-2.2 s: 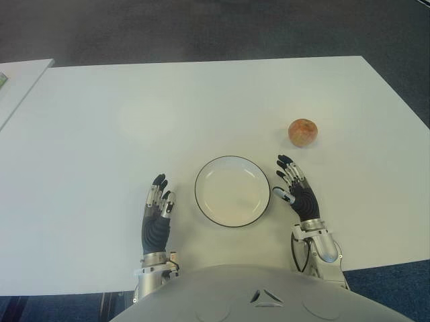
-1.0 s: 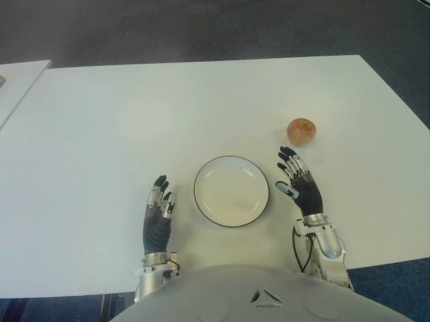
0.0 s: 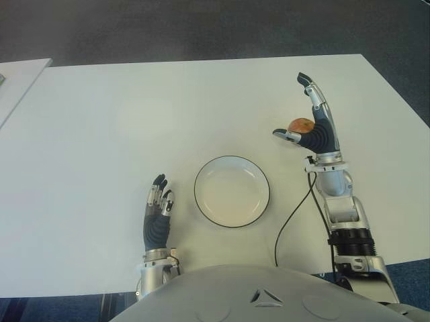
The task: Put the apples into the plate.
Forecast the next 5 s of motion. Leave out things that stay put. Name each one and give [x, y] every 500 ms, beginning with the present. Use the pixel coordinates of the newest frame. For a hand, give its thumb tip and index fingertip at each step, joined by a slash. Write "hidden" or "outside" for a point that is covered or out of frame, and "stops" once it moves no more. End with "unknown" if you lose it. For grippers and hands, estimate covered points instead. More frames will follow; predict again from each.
right robot hand: [273, 132]/[300, 73] [275, 126]/[296, 75] [277, 121]/[293, 77] [279, 122]/[294, 82] [282, 124]/[296, 87] [284, 127]/[299, 93] [284, 130]/[298, 98] [283, 134]/[296, 104] [280, 135]/[294, 107] [276, 135]/[291, 108] [274, 135]/[289, 109]

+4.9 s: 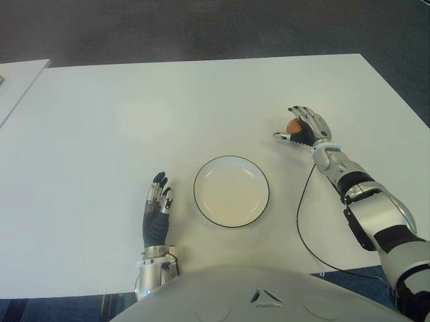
red-yellow apple: [300, 131] [301, 131] [301, 132] [302, 132] [303, 132] [304, 131] [304, 131] [304, 131] [304, 131] [306, 129] [300, 113]
right robot hand: [273, 135]/[288, 109] [274, 136]/[291, 108] [275, 137]/[293, 108] [277, 138]/[294, 109] [281, 140]/[295, 117] [281, 141]/[295, 118] [281, 140]/[295, 118] [281, 140]/[296, 118] [281, 140]/[296, 118] [283, 138]/[296, 117] [277, 127]/[290, 101]

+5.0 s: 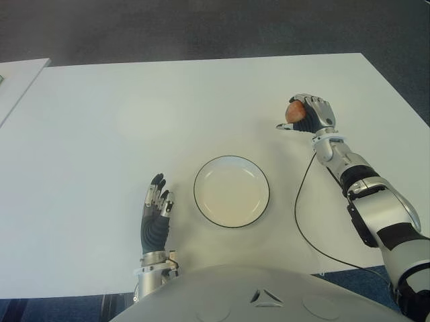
red-yellow apple: [300, 113] [286, 107] [271, 111] [254, 131] [244, 150] [236, 168] [237, 179] [240, 190] [241, 195] stops
right robot hand: [277, 127]/[290, 101] [263, 124]/[273, 94] [253, 133]/[257, 97] [240, 157]/[238, 120] [236, 178]/[225, 141] [234, 199]/[215, 163] [241, 210]/[216, 178] [250, 220]/[219, 193] [254, 226]/[220, 199] [253, 227]/[219, 200] [252, 229]/[218, 201]

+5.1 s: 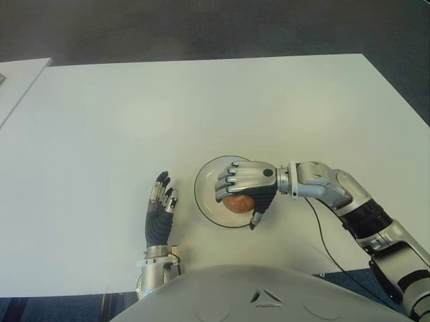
red-yellow apple: [239, 197] [241, 200] [242, 205] [239, 195] [240, 177] [245, 173] stops
right robot hand: [252, 229]/[218, 201] [252, 235]/[221, 202] [248, 238]/[222, 203] [245, 236]/[215, 199] [245, 234]/[208, 194] [240, 223]/[206, 182] [242, 185]/[217, 146] [259, 148]/[239, 120] [278, 139]/[259, 120] [286, 141]/[272, 123] [287, 155]/[279, 134]

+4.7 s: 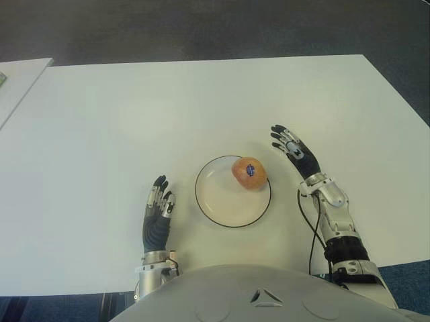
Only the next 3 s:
left robot hand: [171, 194]/[161, 176] [167, 196]/[157, 178] [165, 196]/[155, 179] [163, 197]/[152, 179] [163, 197]/[151, 180] [163, 199]/[151, 181] [165, 190]/[155, 173]
right robot hand: [287, 144]/[275, 125] [288, 164]/[283, 141] [290, 165]/[289, 141] [296, 163]/[295, 142] [303, 161]/[301, 142] [301, 162]/[302, 143] [296, 164]/[298, 144]

